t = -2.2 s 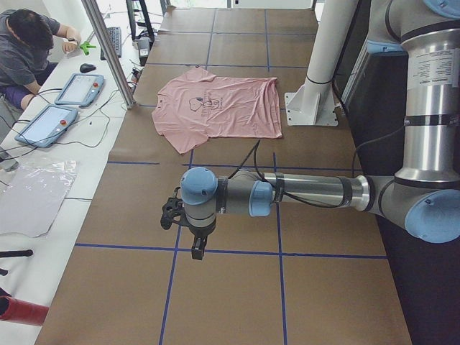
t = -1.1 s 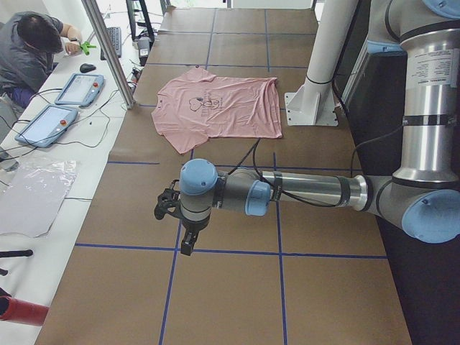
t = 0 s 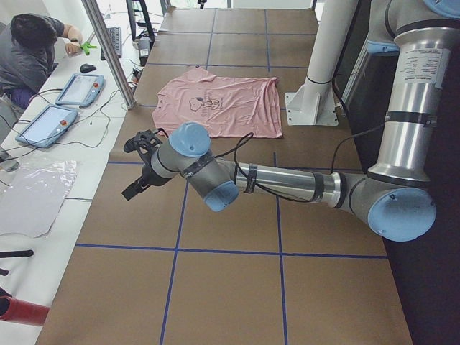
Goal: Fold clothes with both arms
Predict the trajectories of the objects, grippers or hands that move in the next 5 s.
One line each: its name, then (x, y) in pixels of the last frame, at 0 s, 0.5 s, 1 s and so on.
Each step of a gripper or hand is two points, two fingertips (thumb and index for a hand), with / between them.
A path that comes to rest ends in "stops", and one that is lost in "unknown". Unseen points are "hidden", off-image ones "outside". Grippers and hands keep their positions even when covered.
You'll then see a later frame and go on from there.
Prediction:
robot's left gripper: (128, 195)/(151, 180) (140, 187)/(160, 172) (141, 185)/(161, 170) (142, 186)/(161, 171) stops
robot's right gripper: (201, 11)/(199, 6) (195, 44)/(195, 39) (193, 62)/(193, 58) (194, 66)/(194, 62) (195, 68)/(196, 64) (196, 69)/(196, 65) (196, 70)/(197, 66) (196, 68)/(196, 68) (194, 69)/(194, 69) (192, 83)/(193, 83) (189, 87)/(191, 80)

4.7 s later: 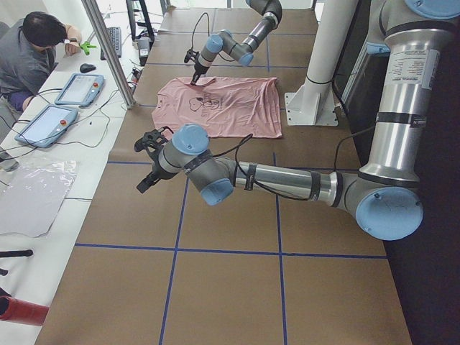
person's left hand: (69, 53)/(65, 52) (69, 53)/(65, 52) (69, 53)/(65, 53) (69, 53)/(66, 53) (70, 53)/(66, 53) (69, 54)/(65, 54) (62, 44)/(59, 43) (51, 23)/(48, 19) (42, 12)/(38, 8) (40, 9)/(36, 5) (44, 6)/(40, 3)
robot's left gripper: (143, 188)/(162, 173) (149, 183)/(166, 167) (164, 161)/(172, 145) (175, 154)/(177, 143) (177, 157)/(178, 148) (180, 156)/(181, 150) (181, 153)/(181, 153) (181, 142)/(181, 142) (187, 123)/(187, 123) (191, 114)/(191, 114) (190, 115)/(190, 113)
robot's right gripper: (192, 86)/(193, 84) (188, 82)/(189, 74) (190, 52)/(190, 44) (196, 41)/(193, 34) stops

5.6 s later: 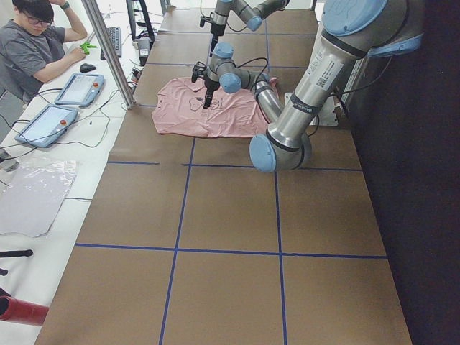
person's left hand: (50, 3)/(45, 1) (48, 15)/(43, 11) outside outside outside (105, 4)/(110, 3) (107, 7)/(112, 6) (110, 10)/(116, 10) stops
robot's left gripper: (205, 109)/(208, 96) (236, 108)/(238, 94) (263, 124)/(262, 111) (273, 137)/(271, 129) (278, 138)/(277, 132) (279, 136)/(279, 134) (279, 134)/(279, 134) (279, 134)/(279, 134) stops
robot's right gripper: (212, 58)/(213, 52) (247, 71)/(249, 65) (263, 74)/(264, 69) (263, 74)/(265, 69) (263, 74)/(265, 69) (263, 74)/(265, 69) (266, 76)/(268, 71) (271, 79)/(272, 75) (271, 81)/(273, 77) stops

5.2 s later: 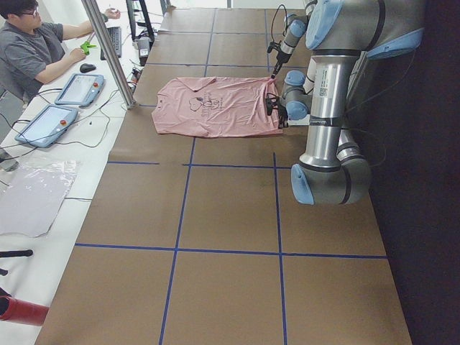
pink printed T-shirt: (218, 106) (221, 105) (224, 103) (223, 104) (217, 106) (212, 107) (210, 107) stops
robot's left gripper: (280, 127)/(280, 127) (286, 101)/(286, 101) (276, 85)/(276, 85) (240, 94)/(240, 94) (212, 104)/(212, 103) (194, 115)/(194, 115) (186, 129)/(186, 129) (185, 132)/(185, 132) (185, 131)/(186, 130) (184, 129)/(188, 119) (205, 125)/(210, 111)
robot's right gripper: (273, 78)/(273, 78) (277, 58)/(277, 57) (275, 39)/(275, 39) (246, 45)/(246, 45) (217, 48)/(217, 48) (196, 63)/(196, 62) (189, 71)/(189, 71) (189, 70)/(189, 70) (188, 70)/(189, 70) (187, 72)/(190, 65) (196, 65)/(198, 58)

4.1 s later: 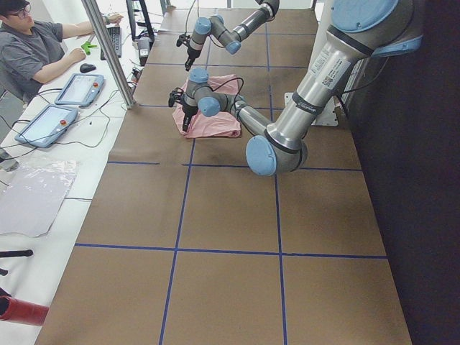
pink printed T-shirt: (208, 106) (208, 106) (208, 106) (208, 106) (208, 106) (208, 106) (208, 106) (202, 113) (194, 122) (188, 130) (185, 134)
person's left hand: (115, 15)/(123, 17) (115, 14)/(122, 16) (114, 14)/(121, 15) (114, 13)/(121, 14) (112, 10)/(118, 11) (109, 8)/(115, 7) (109, 7)/(114, 7) (111, 10)/(117, 11) stops
person's right hand: (80, 49)/(86, 52) (82, 48)/(89, 52) (84, 47)/(91, 51) (86, 47)/(93, 50) (84, 44)/(91, 47) (83, 42)/(88, 44) (81, 40)/(86, 42) (80, 42)/(85, 44) (79, 45)/(84, 47) (79, 48)/(84, 49) (80, 48)/(85, 50)
robot's left gripper: (185, 131)/(186, 128) (186, 128)/(191, 116) (213, 125)/(217, 111) (231, 128)/(231, 120) (233, 135)/(233, 127) (236, 136)/(236, 129) (237, 133)/(237, 133) (225, 140)/(225, 140) (183, 154)/(183, 154) (149, 161)/(149, 161) (145, 163)/(149, 158)
robot's right gripper: (188, 71)/(189, 70) (189, 70)/(192, 63) (196, 65)/(199, 57) (197, 65)/(199, 58) (197, 66)/(200, 58) (197, 66)/(200, 58) (197, 66)/(200, 58) (197, 66)/(200, 58) (198, 66)/(200, 58) (197, 66)/(200, 59) (197, 70)/(200, 62)

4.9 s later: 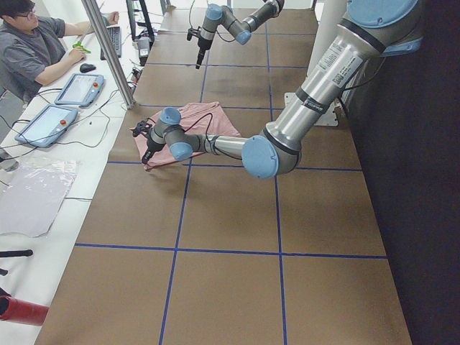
pink printed T-shirt: (185, 134) (185, 134) (185, 134) (185, 134) (185, 134) (185, 134) (185, 134) (193, 126) (214, 109) (218, 108) (221, 106)
robot's left gripper: (145, 163)/(148, 159) (145, 164)/(155, 151) (146, 163)/(156, 150) (146, 163)/(156, 150) (147, 163)/(156, 150) (147, 163)/(156, 151) (147, 163)/(156, 150) (147, 163)/(157, 150) (147, 161)/(157, 149) (148, 159)/(158, 146) (171, 149)/(177, 134)
robot's right gripper: (198, 69)/(200, 61) (193, 82)/(197, 76) (190, 99)/(194, 94) (194, 106)/(197, 101) (196, 106)/(197, 102) (197, 106)/(198, 103) (199, 104)/(199, 104) (208, 97)/(208, 97) (237, 87)/(237, 87) (244, 85)/(244, 84) (247, 82)/(247, 75)

